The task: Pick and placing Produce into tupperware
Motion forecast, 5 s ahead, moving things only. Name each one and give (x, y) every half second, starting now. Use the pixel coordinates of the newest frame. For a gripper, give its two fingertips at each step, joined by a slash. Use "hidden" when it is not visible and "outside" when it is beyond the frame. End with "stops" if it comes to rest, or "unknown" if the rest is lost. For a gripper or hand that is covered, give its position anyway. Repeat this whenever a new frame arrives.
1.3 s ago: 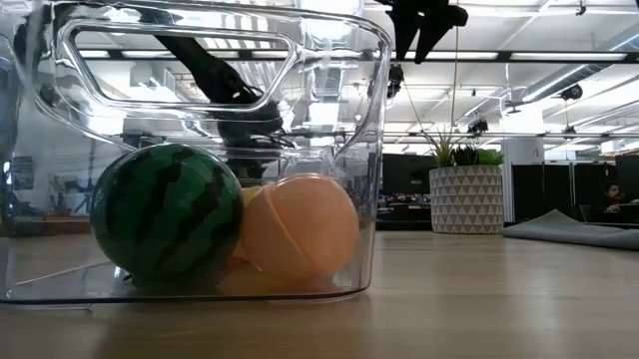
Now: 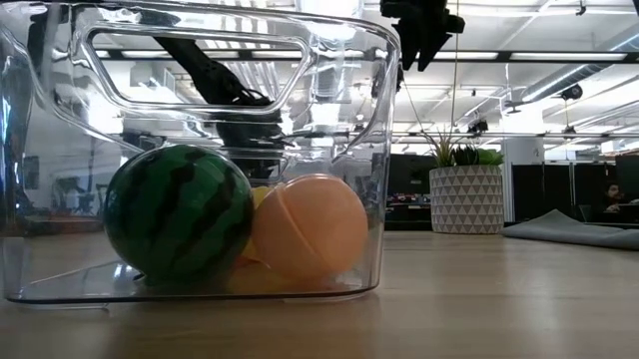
clear plastic bin: (195, 155) (213, 155) (231, 156) (250, 157) stops
toy watermelon: (179, 214) (201, 214) (223, 214) (245, 214) stops
toy peach: (310, 227) (325, 227) (341, 226) (356, 225) stops
green toy pear: hidden hidden hidden hidden hidden hidden hidden hidden (251, 95) (247, 78) (238, 128)
robot's left gripper: (264, 199)/(254, 206) (240, 197)/(236, 202) (250, 210)/(244, 216) (269, 208)/(259, 216) (271, 213)/(262, 220) (271, 213)/(264, 219) (274, 204)/(268, 211) (266, 154)/(268, 154) (235, 115)/(230, 106) (236, 87)/(233, 61) (223, 140)/(228, 117)
robot's right gripper: (406, 71)/(419, 72) (406, 71)/(420, 72) (406, 71)/(419, 72) (407, 72)/(420, 73) (407, 73)/(420, 73) (407, 73)/(420, 73) (407, 73)/(420, 73) (405, 72)/(420, 73) (400, 67)/(418, 70) (411, 61)/(422, 67) (436, 34)/(445, 41)

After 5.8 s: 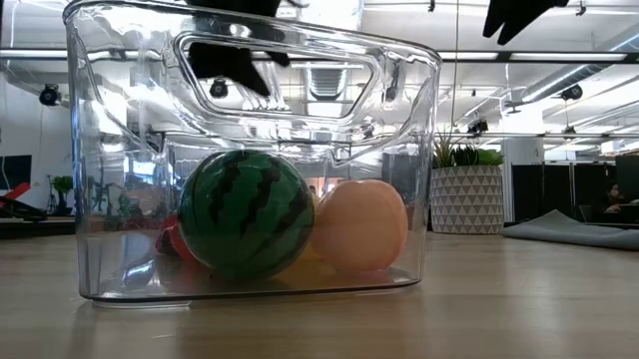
red toy strawberry: hidden hidden hidden hidden hidden hidden hidden hidden hidden (267, 91) (243, 89)
robot's left gripper: (262, 99)/(278, 73) (244, 133)/(248, 127) (231, 184)/(230, 188) (251, 204)/(247, 209) (262, 212)/(258, 216) (265, 221)/(261, 223) (261, 222)/(259, 223) (263, 222)/(262, 222) (252, 221)/(252, 221) (277, 131)/(277, 124) (240, 80)/(237, 67)
robot's right gripper: (485, 38)/(498, 44) (471, 42)/(485, 50) (455, 44)/(474, 52) (455, 51)/(475, 58) (456, 55)/(476, 62) (453, 54)/(474, 61) (452, 54)/(473, 61) (452, 54)/(473, 61) (452, 54)/(473, 61) (453, 54)/(473, 61) (458, 62)/(476, 69)

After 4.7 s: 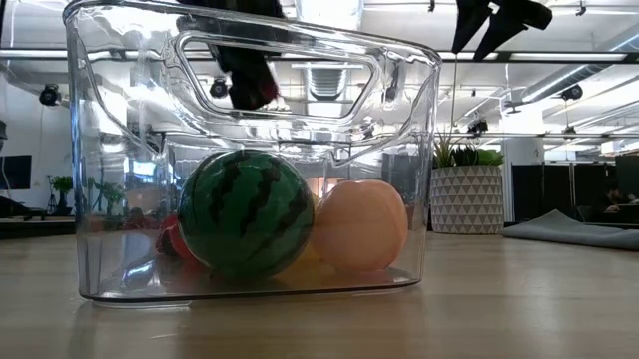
red toy strawberry: (267, 91) (228, 88) hidden hidden hidden hidden hidden hidden hidden hidden hidden
robot's left gripper: (272, 99)/(271, 91) (223, 95)/(221, 80) (257, 84)/(261, 50) (265, 89)/(275, 40) (234, 69)/(253, 46) (211, 74)/(230, 64) (217, 95)/(233, 91) (226, 107)/(240, 105) (226, 112)/(239, 111) stops
robot's right gripper: (453, 55)/(473, 61) (462, 68)/(479, 75) (451, 59)/(462, 68) (425, 48)/(440, 58) (386, 135)/(406, 146) (340, 187)/(360, 193) (344, 209)/(364, 211) (353, 219)/(375, 221) (350, 227)/(370, 230) (353, 228)/(365, 230) (353, 228)/(363, 230)

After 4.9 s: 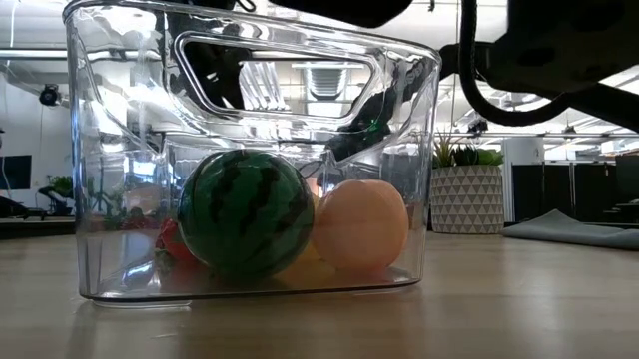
red toy strawberry: hidden hidden hidden hidden hidden hidden hidden hidden hidden (327, 102) (287, 73)
robot's left gripper: (228, 113)/(241, 110) (226, 116)/(240, 113) (227, 116)/(240, 113) (228, 115)/(241, 112) (227, 115)/(240, 113) (227, 116)/(240, 113) (227, 116)/(240, 113) (227, 116)/(240, 113) (227, 116)/(240, 113) (197, 105)/(214, 97) (167, 75)/(186, 58)
robot's right gripper: (352, 228)/(364, 230) (355, 225)/(361, 225) (355, 217)/(364, 218) (350, 219)/(371, 221) (357, 223)/(371, 223) (361, 230)/(372, 230) (362, 232)/(373, 232) (360, 228)/(370, 228) (350, 179)/(358, 181) (333, 110)/(338, 117) (285, 72)/(293, 87)

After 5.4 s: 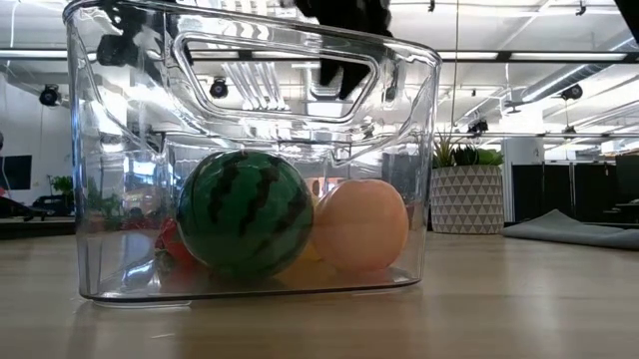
clear plastic bin: (251, 157) (251, 157) (251, 157) (251, 157) (251, 157) (262, 157) (270, 158) stops
robot's left gripper: (171, 81)/(191, 65) (210, 110)/(223, 100) (274, 142)/(279, 146) (284, 171)/(286, 174) (291, 185)/(295, 185) (293, 204)/(294, 205) (298, 205)/(299, 206) (304, 214)/(305, 215) (302, 203)/(306, 208) (296, 214)/(302, 218) (298, 208)/(304, 217)
robot's right gripper: (323, 88)/(340, 100) (354, 122)/(369, 129) (400, 64)/(421, 68) (432, 41)/(459, 48) (443, 67)/(471, 71) (443, 67)/(471, 71) (443, 67)/(471, 71) (443, 67)/(471, 71) (444, 68)/(471, 72) (445, 70)/(472, 73) (446, 73)/(473, 75)

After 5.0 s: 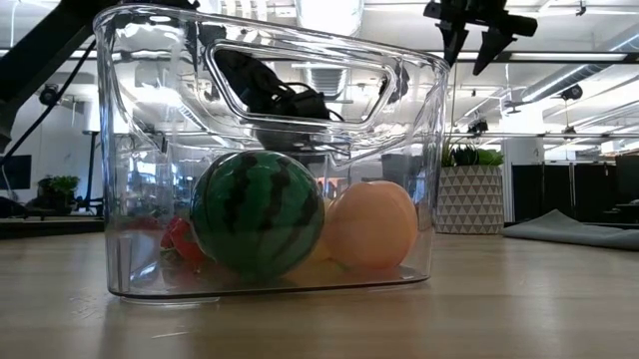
red toy apple: hidden hidden hidden hidden hidden (285, 56) (296, 118) (308, 181) (310, 193) stops
robot's left gripper: (298, 208)/(304, 217) (309, 215)/(314, 222) (304, 220)/(310, 227) (304, 221)/(308, 226) (286, 187)/(291, 185) (287, 78)/(291, 60) (242, 133)/(257, 113) (233, 134)/(255, 111) (222, 104)/(242, 81) (187, 109)/(206, 89) (175, 119)/(196, 104)
robot's right gripper: (446, 73)/(473, 75) (447, 73)/(473, 76) (447, 73)/(473, 76) (446, 73)/(473, 76) (447, 73)/(472, 76) (449, 78)/(471, 82) (458, 89)/(479, 93) (420, 85)/(442, 96) (363, 132)/(386, 143) (330, 169)/(356, 176) (326, 210)/(351, 215)

